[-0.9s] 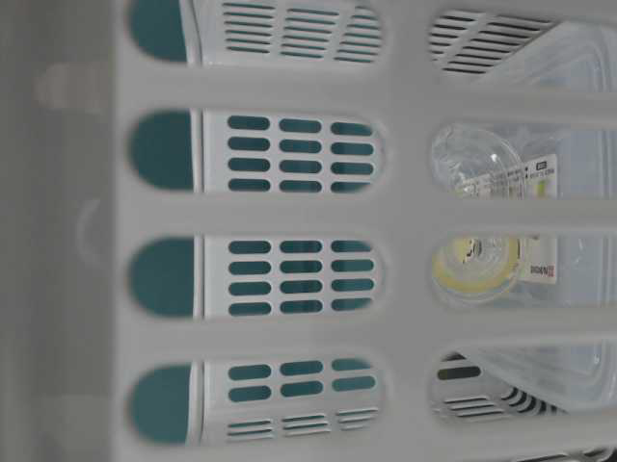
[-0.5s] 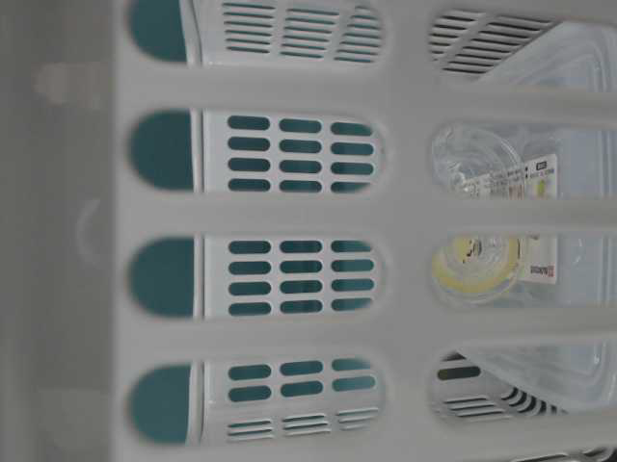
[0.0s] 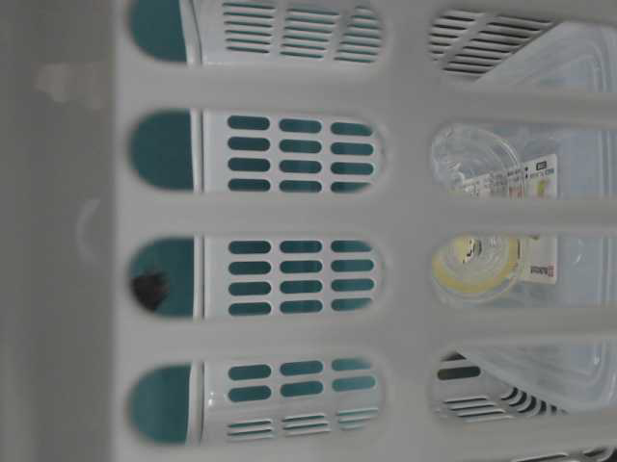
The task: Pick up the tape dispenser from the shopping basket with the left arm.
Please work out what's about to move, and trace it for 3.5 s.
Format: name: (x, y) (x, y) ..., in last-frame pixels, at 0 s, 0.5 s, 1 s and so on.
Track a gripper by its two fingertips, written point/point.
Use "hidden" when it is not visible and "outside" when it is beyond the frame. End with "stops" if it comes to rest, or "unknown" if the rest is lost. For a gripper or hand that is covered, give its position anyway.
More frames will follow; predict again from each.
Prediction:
black robot gripper: (168, 289)/(164, 278) (271, 246)/(262, 242) (360, 248)/(351, 237) (450, 251)/(440, 233) (521, 252)/(511, 229) outside outside outside

